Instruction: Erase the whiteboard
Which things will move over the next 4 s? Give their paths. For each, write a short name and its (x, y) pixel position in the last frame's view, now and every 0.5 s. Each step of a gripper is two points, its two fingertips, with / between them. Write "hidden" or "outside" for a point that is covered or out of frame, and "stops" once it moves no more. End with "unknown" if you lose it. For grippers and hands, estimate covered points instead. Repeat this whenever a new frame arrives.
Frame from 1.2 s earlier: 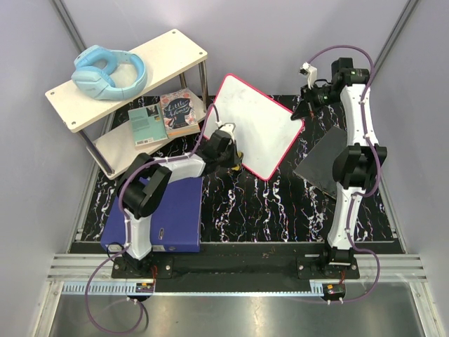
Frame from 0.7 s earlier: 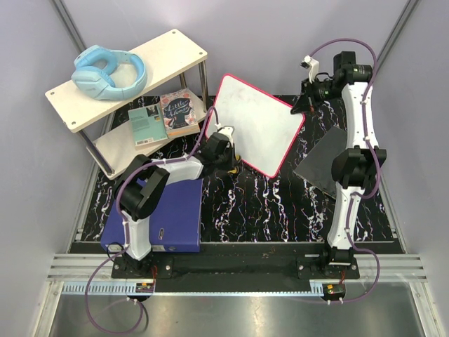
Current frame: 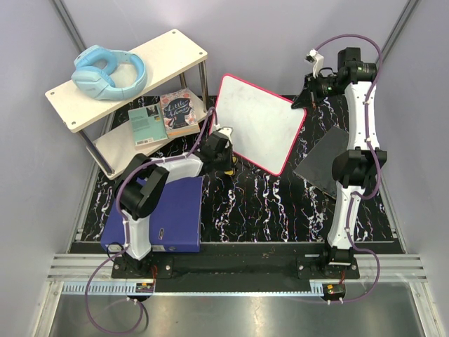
red-framed whiteboard: (257, 124) (260, 123) (265, 117) (267, 111) (269, 113) (271, 117) (273, 120) stops
robot's left gripper: (230, 165)/(232, 165) (227, 162)/(229, 162) (228, 162)/(230, 162) (228, 162)/(229, 162) (228, 162)/(230, 162) (228, 163)/(230, 163) (229, 163)/(231, 163) (222, 163)/(239, 164) (218, 163)/(238, 165)
robot's right gripper: (293, 105)/(293, 105) (296, 104)/(296, 104) (302, 94)/(302, 94) (305, 100)/(305, 100) (306, 103)/(306, 103) (311, 108)/(311, 108) (307, 123)/(311, 120) (309, 124)/(316, 119) (316, 116)/(327, 109)

